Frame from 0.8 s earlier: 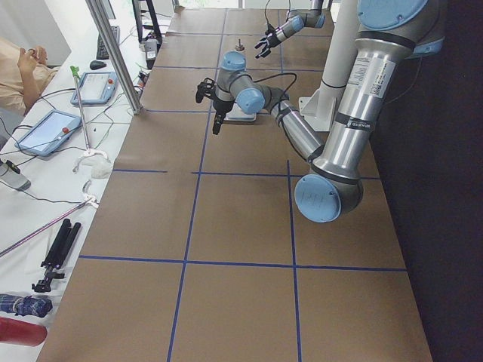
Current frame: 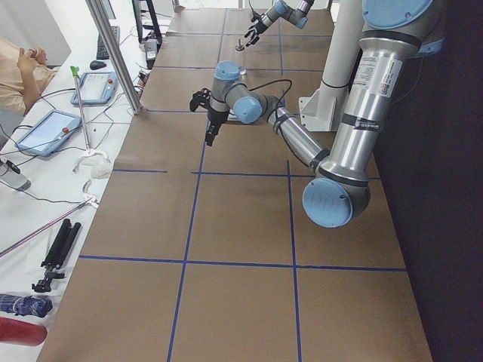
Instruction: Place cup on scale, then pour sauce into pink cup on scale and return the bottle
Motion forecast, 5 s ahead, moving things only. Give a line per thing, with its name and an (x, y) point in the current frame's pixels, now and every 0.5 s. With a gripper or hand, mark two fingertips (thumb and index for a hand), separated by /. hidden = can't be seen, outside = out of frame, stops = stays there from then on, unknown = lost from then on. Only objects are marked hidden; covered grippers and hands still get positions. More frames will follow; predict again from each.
person's right-side hand: (35, 52)/(36, 48) (35, 52)/(35, 48) (35, 53)/(34, 49) (34, 52)/(33, 47) (34, 51)/(32, 46) (33, 50)/(29, 45) (30, 50)/(23, 47) (33, 52)/(29, 49) (35, 54)/(35, 49) stops
robot's left gripper: (210, 146)/(216, 135) (201, 164)/(209, 153) (180, 203)/(191, 189) (173, 239)/(185, 215) (190, 255)/(196, 229) (195, 264)/(202, 237) (195, 264)/(202, 238) (198, 270)/(204, 243) (200, 273)/(206, 246) stops
robot's right gripper: (248, 47)/(247, 38) (238, 31)/(236, 24) (233, 17)/(230, 11) (237, 11)/(233, 6) (234, 11)/(230, 6) (232, 9)/(228, 2) (232, 8)/(229, 1) (235, 9)/(232, 2) stops

